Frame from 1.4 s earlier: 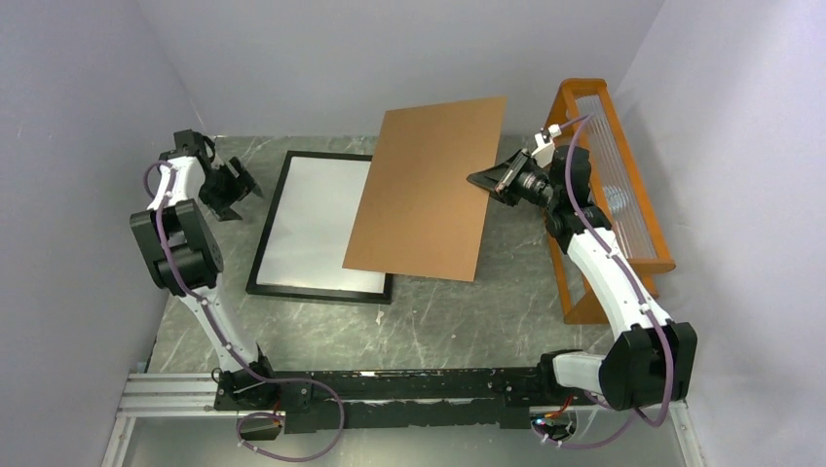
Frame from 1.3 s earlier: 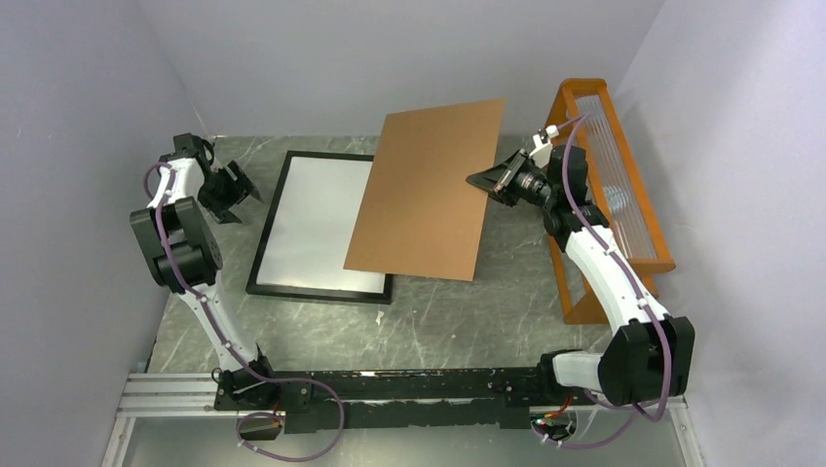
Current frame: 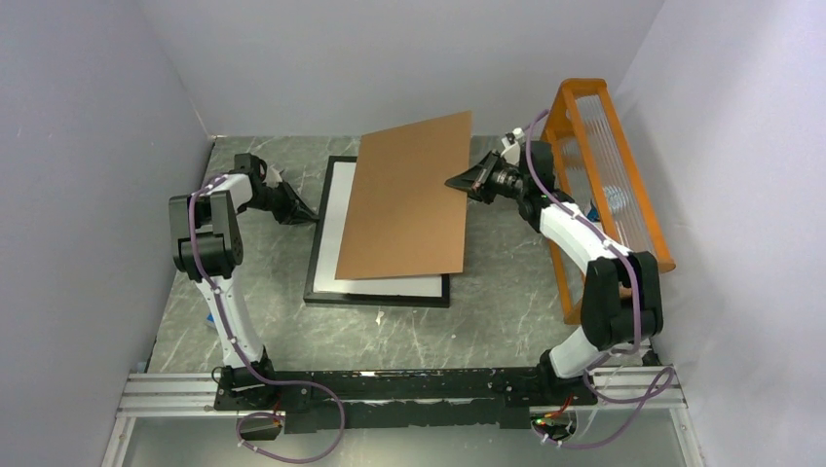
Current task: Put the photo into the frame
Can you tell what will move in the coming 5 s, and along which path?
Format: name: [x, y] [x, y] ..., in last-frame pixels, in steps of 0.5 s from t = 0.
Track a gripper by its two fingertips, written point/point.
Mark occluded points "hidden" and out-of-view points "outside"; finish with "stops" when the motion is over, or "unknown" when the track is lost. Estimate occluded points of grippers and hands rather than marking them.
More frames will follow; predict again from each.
brown backing board: [407, 200] [398, 206] [390, 213] [383, 218] [382, 221] [382, 226] stops
robot's right gripper: [446, 182]/[446, 183] [427, 198]/[428, 198] [423, 198]/[423, 198] [420, 201]/[420, 201] [418, 205]/[419, 206] [416, 211]/[423, 219] [417, 212]/[430, 222] [421, 213]/[438, 224] [432, 216]/[449, 225] [433, 219]/[447, 226] [429, 220]/[441, 227]

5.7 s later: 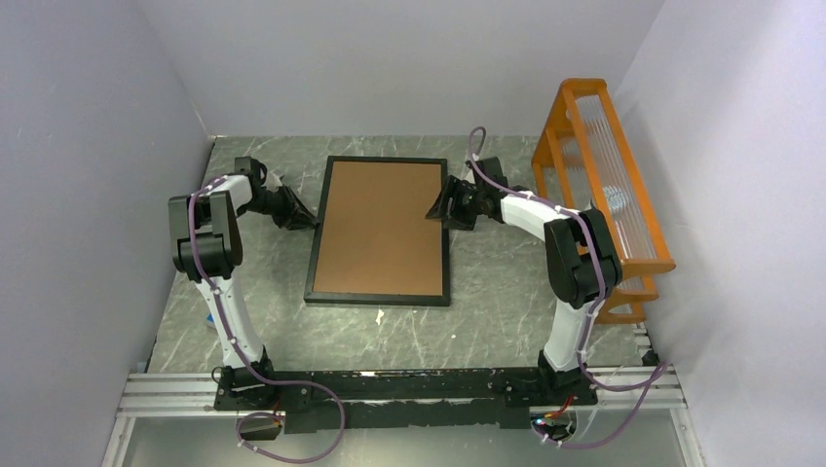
black picture frame: [382, 230] [393, 233] [404, 235] [407, 236] [414, 236] [432, 237] stops
brown backing board: [382, 230] [393, 232] [404, 234] [407, 235] [414, 235] [432, 236] stops
robot's left gripper: [316, 225]/[319, 221] [317, 228]/[321, 223] [338, 241]/[340, 238] [334, 242]/[340, 235] [346, 238]/[347, 237] [371, 251]/[371, 251] stops
robot's right gripper: [428, 216]/[445, 224] [434, 215]/[445, 220] [428, 229]/[433, 232] [431, 216]/[438, 219] [397, 217]/[409, 219] [389, 227]/[404, 228] [374, 232]/[392, 230] [376, 233]/[392, 229] stops

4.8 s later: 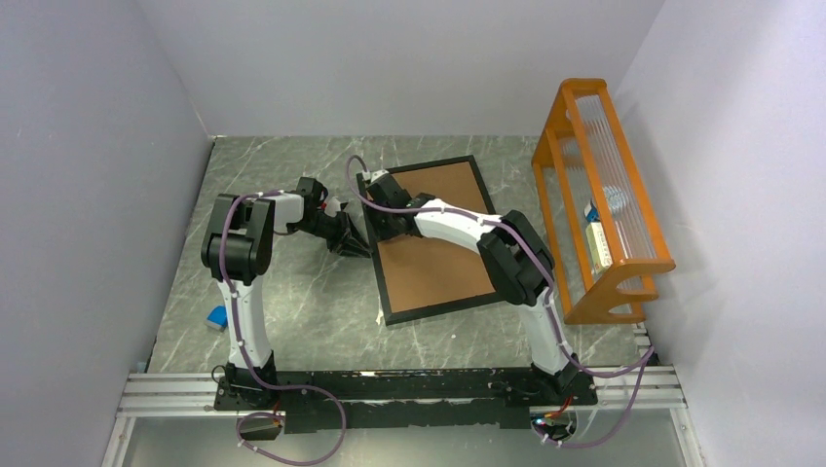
robot's right gripper: [380, 236]/[390, 232] [381, 237]/[389, 233] [382, 236]/[383, 236] [407, 229]/[407, 229] [391, 240]/[403, 236] [377, 236]/[392, 232] stops

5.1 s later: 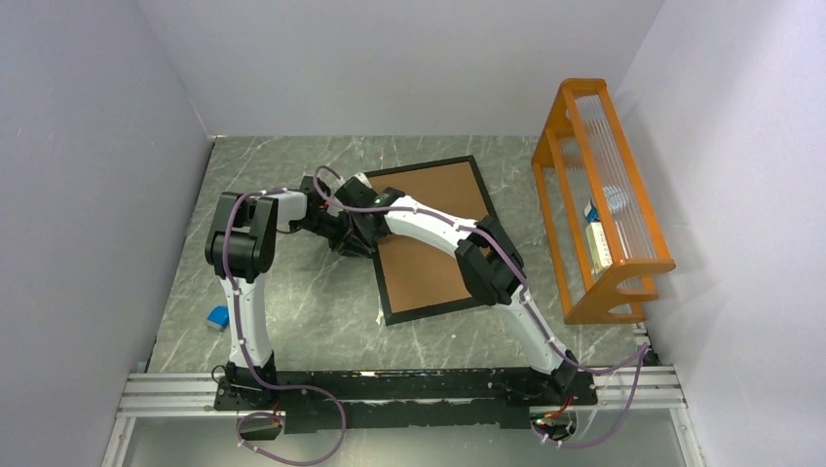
robot's right gripper: [380, 235]/[387, 230] [404, 227]/[416, 223] [391, 279]/[405, 271] [387, 278]/[403, 268] [386, 278]/[402, 268] [383, 274]/[399, 265] [384, 275]/[399, 266] [385, 273]/[395, 267] [388, 272]/[394, 268] [389, 272]/[400, 265] [385, 277]/[400, 268]

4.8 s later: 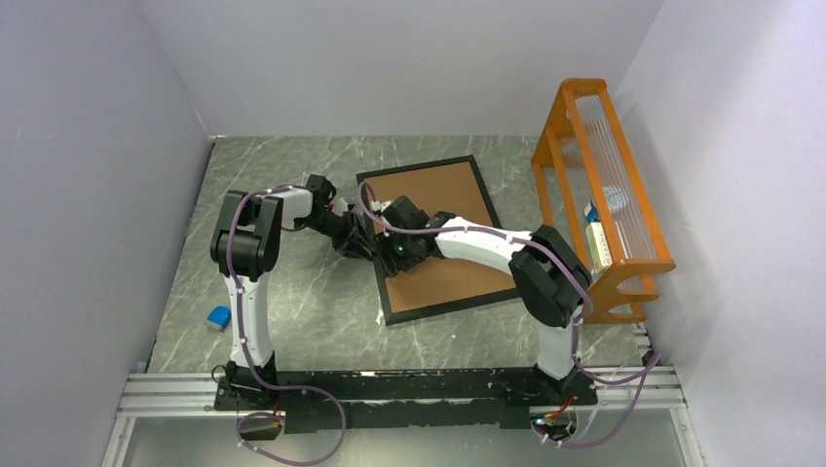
robot's right gripper: [385, 275]/[400, 267] [386, 277]/[401, 267] [387, 276]/[400, 268] [389, 277]/[396, 272] [393, 258]/[401, 255] [364, 206]/[381, 200] [366, 200]/[382, 194] [366, 192]/[380, 187] [369, 190]/[375, 188] [369, 191]/[374, 189] [373, 195]/[379, 193]

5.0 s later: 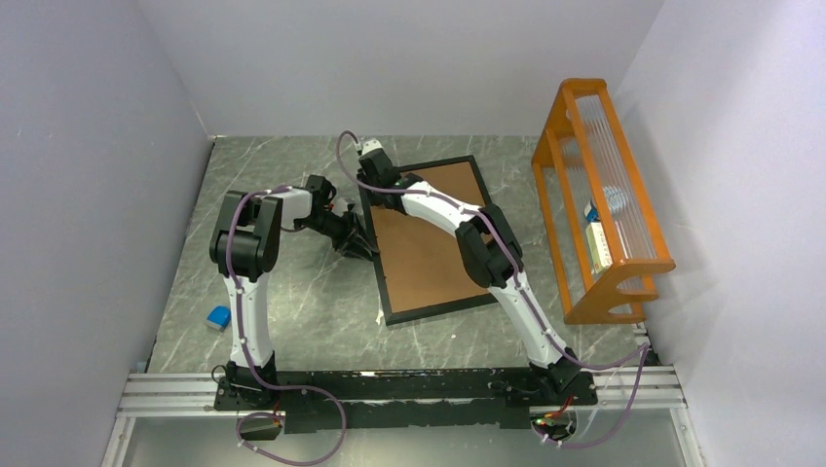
robot's left gripper: [373, 258]/[378, 253] [361, 232]/[369, 224] [365, 223]/[369, 219] stops
robot's right gripper: [374, 195]/[380, 193] [370, 193]/[383, 190] [366, 192]/[381, 188] [367, 192]/[374, 189] [369, 191]/[370, 191] [371, 193]/[371, 193] [372, 193]/[372, 193] [375, 193]/[375, 193] [390, 194]/[390, 194] [384, 199]/[396, 195] [374, 194]/[389, 189]

